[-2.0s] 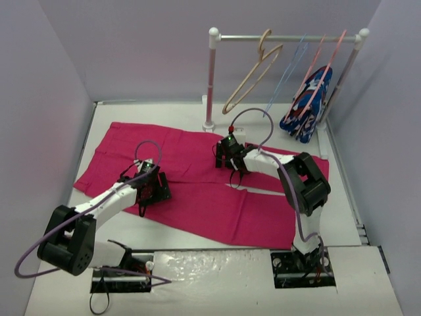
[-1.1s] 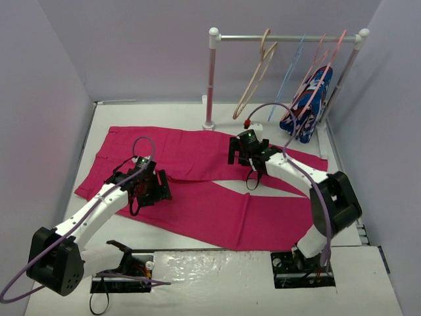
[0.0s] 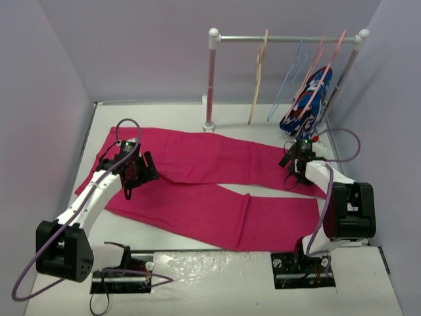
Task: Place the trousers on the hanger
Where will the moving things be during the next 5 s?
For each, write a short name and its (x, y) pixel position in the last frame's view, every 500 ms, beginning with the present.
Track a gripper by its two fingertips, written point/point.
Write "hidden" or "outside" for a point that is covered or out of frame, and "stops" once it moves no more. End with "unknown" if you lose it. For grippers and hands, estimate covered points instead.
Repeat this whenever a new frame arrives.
magenta trousers: (203, 187) (204, 187) (207, 182) (208, 182) (209, 182) (208, 181) (208, 181) (208, 181) (209, 181) (209, 180) (208, 183)
left gripper: (120, 160)/(147, 152) (132, 164)/(155, 153) (129, 150)/(149, 138) (121, 149)/(142, 135) (107, 155)/(130, 140) (87, 179)/(110, 162) (85, 192)/(104, 173) (93, 185)/(103, 175) (98, 176)/(102, 173) (97, 170)/(100, 168) (86, 164)/(88, 162)
right gripper: (292, 146)/(314, 159) (277, 169)/(299, 183) (290, 165)/(308, 183) (282, 162)/(304, 177) (262, 162)/(292, 170) (230, 179)/(265, 172) (226, 183)/(260, 171) (210, 197)/(242, 178) (193, 214)/(217, 193) (189, 219)/(198, 210) (188, 218)/(191, 216)

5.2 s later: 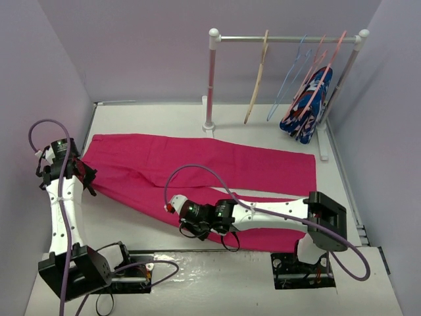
magenta trousers: (207, 186) (193, 182) (189, 177) (188, 172) (188, 171) (192, 167) (195, 167) (196, 169) (185, 178) stops
left gripper: (78, 161)/(81, 159) (72, 157)/(75, 155) (86, 150)/(88, 148) (91, 143)/(93, 141) (104, 139)/(107, 138) (103, 123)/(115, 115) (117, 137)/(134, 128) (121, 148)/(141, 138) (94, 161)/(115, 148) (68, 145)/(98, 128) (71, 153)/(105, 142)
right gripper: (186, 218)/(189, 215) (195, 186)/(197, 184) (199, 156)/(201, 155) (200, 143)/(203, 142) (204, 139)/(206, 138) (204, 130)/(217, 124) (190, 154)/(210, 142) (176, 184)/(202, 166) (163, 212)/(187, 192) (150, 230)/(172, 204) (163, 238)/(167, 233)

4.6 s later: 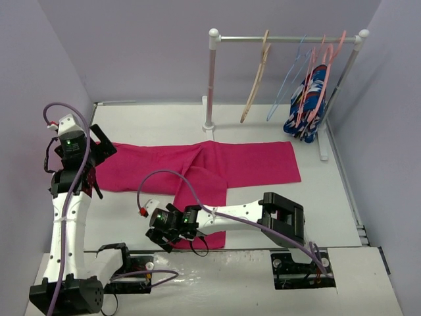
magenta trousers: (185, 178) (185, 178) (186, 172) (187, 166) (187, 165) (184, 165) (184, 165) (185, 174) (187, 180) stops
beige hanger: (258, 78) (258, 78) (258, 78) (268, 78) stops
left gripper: (64, 143)/(95, 125) (71, 154)/(105, 143) (72, 153)/(106, 142) (72, 153)/(106, 142) (72, 153)/(106, 142) (72, 153)/(107, 142) (74, 152)/(108, 142) (77, 151)/(111, 141) (86, 150)/(122, 142) (95, 148)/(131, 143) (95, 149)/(132, 144)
right gripper: (148, 232)/(170, 205) (166, 235)/(168, 232) (186, 182)/(189, 180) (237, 137)/(239, 136) (244, 130)/(246, 129) (236, 126)/(262, 113) (228, 142)/(253, 137) (232, 161)/(256, 159) (248, 164)/(271, 165) (278, 146)/(299, 153) (279, 146)/(294, 152)

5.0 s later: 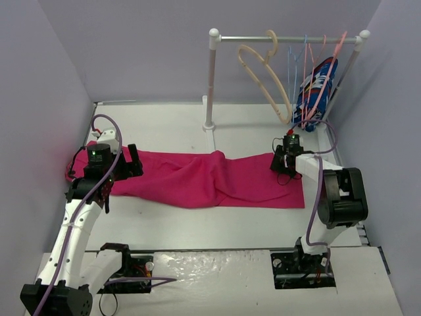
magenta trousers: (188, 179) (188, 179) (189, 179) (190, 179) (190, 179) (191, 180) (201, 180) (211, 180) (219, 180) stops
left gripper: (95, 149)/(132, 144) (95, 149)/(131, 144) (95, 149)/(131, 144) (95, 149)/(131, 144) (95, 150)/(131, 145) (96, 150)/(131, 145) (96, 150)/(132, 146) (97, 150)/(133, 147) (97, 127)/(125, 123) (108, 124)/(130, 120) (110, 124)/(129, 120)
right gripper: (278, 146)/(294, 151) (282, 151)/(287, 153) (293, 154)/(296, 155) (304, 156)/(307, 157) (274, 153)/(288, 157) (252, 151)/(274, 158) (251, 153)/(274, 159) (249, 155)/(274, 161) (254, 156)/(279, 162) stops

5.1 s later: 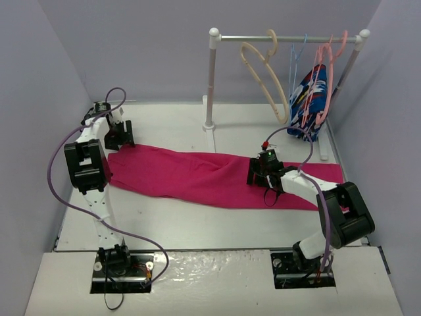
left gripper: (110, 124)/(128, 120) (121, 140)/(123, 139) (108, 133)/(111, 132) (104, 141)/(107, 141) (96, 133)/(108, 129) (78, 124)/(105, 118) (88, 138)/(108, 133) (96, 159)/(105, 155) (97, 154)/(110, 150) (128, 143)/(144, 140) (137, 157)/(151, 153)
right gripper: (253, 159)/(277, 161) (252, 158)/(277, 161) (255, 156)/(279, 160) (256, 155)/(280, 159) (256, 155)/(280, 160) (256, 158)/(280, 162) (251, 160)/(276, 163) (249, 160)/(274, 164) (246, 160)/(269, 165) (221, 170)/(238, 171) (196, 179)/(209, 175)

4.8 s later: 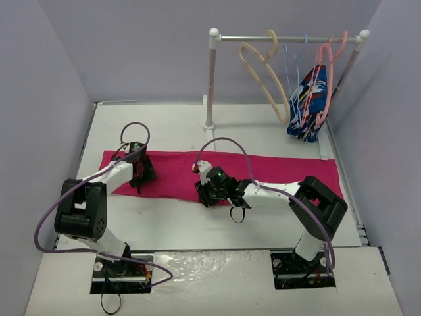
left gripper: (134, 159)/(147, 155) (143, 154)/(158, 151) (155, 158)/(170, 156) (161, 171)/(175, 170) (151, 167)/(171, 164) (127, 150)/(158, 147) (105, 143)/(143, 140) (106, 147)/(144, 145) stops
right gripper: (197, 184)/(209, 179) (196, 170)/(209, 166) (193, 148)/(207, 145) (188, 138)/(200, 135) (190, 136)/(207, 131) (224, 141)/(247, 139) (286, 158)/(308, 168) (327, 166)/(343, 182) (341, 170)/(352, 187) (342, 173)/(351, 187) (343, 178)/(347, 184)

